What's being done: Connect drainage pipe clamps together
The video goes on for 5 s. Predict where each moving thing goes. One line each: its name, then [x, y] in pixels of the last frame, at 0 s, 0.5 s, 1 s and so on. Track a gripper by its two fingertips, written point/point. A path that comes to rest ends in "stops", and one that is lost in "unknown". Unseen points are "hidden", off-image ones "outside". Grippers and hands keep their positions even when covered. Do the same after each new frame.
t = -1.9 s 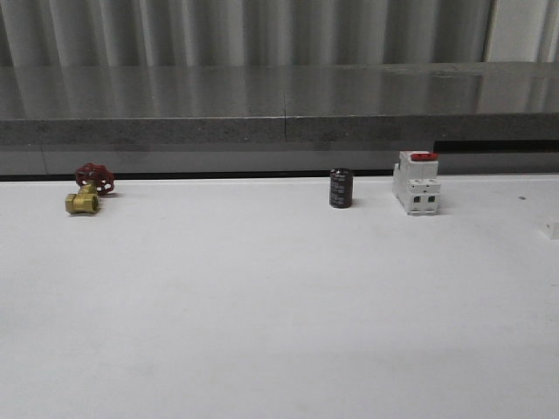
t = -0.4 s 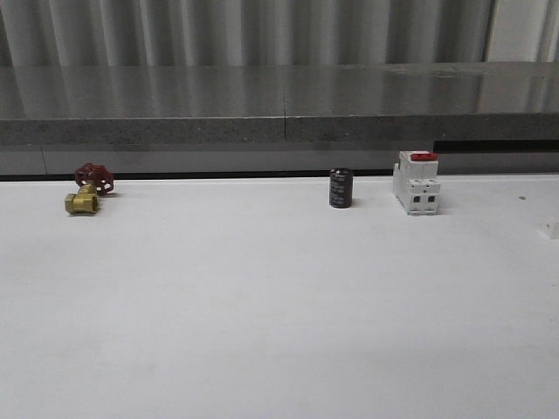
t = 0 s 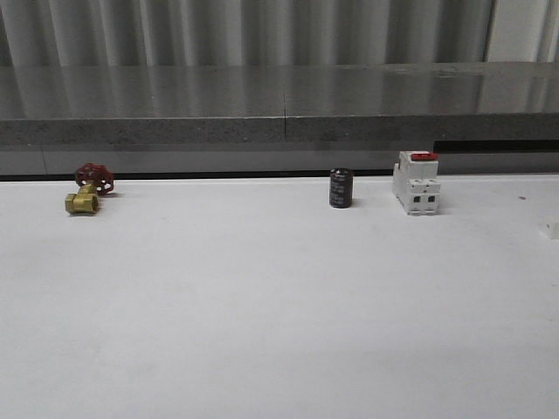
white half-ring pipe clamp: hidden hidden hidden hidden hidden hidden hidden hidden [86, 199] [178, 253] [185, 261]
robot's left gripper: outside outside outside outside outside outside outside outside [39, 190]/[56, 187] [144, 241]/[162, 239] [153, 249]/[171, 248]

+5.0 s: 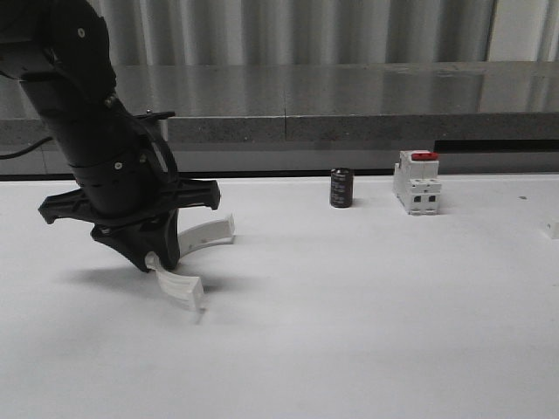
robot's left gripper: [153, 250]/[171, 249] [143, 247]/[189, 244] [115, 181]/[170, 179] outside outside stops

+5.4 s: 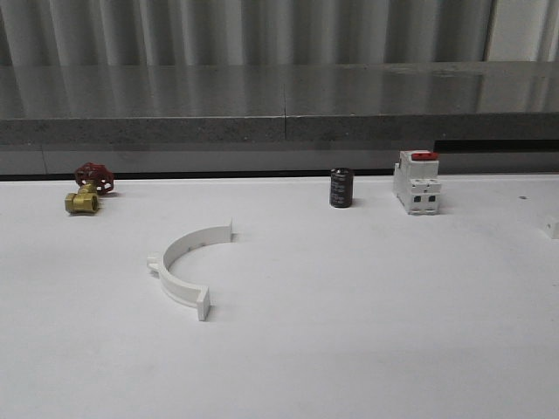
white half-ring pipe clamp: [552, 229] [552, 229] [556, 227] [499, 220] [441, 214] [379, 215] [295, 251] [270, 260] [263, 260] [260, 259] [257, 256]
robot's right gripper: outside outside outside outside outside [392, 209]/[414, 207] [304, 244]/[324, 242] [292, 260]/[312, 259] [284, 257]/[303, 256] [283, 256]/[302, 256] [279, 254]/[299, 254]

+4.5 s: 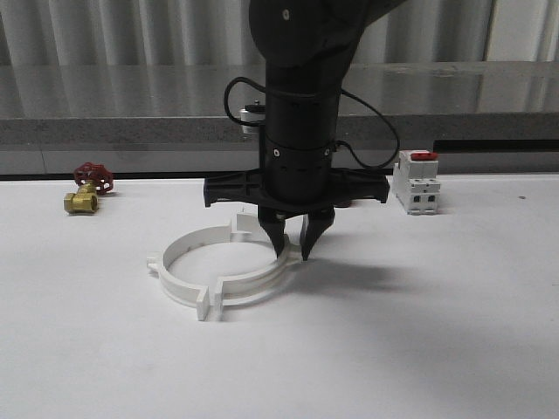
white half-ring pipe clamp: [260, 259] [257, 256] [255, 261] [253, 267] stops
robot's right gripper: [283, 256]/[302, 256] [279, 254]/[299, 254] [278, 264]/[298, 264] [276, 264]/[296, 264] [257, 259]/[300, 261] [286, 173]/[327, 176] [469, 105]/[519, 105] outside outside stops

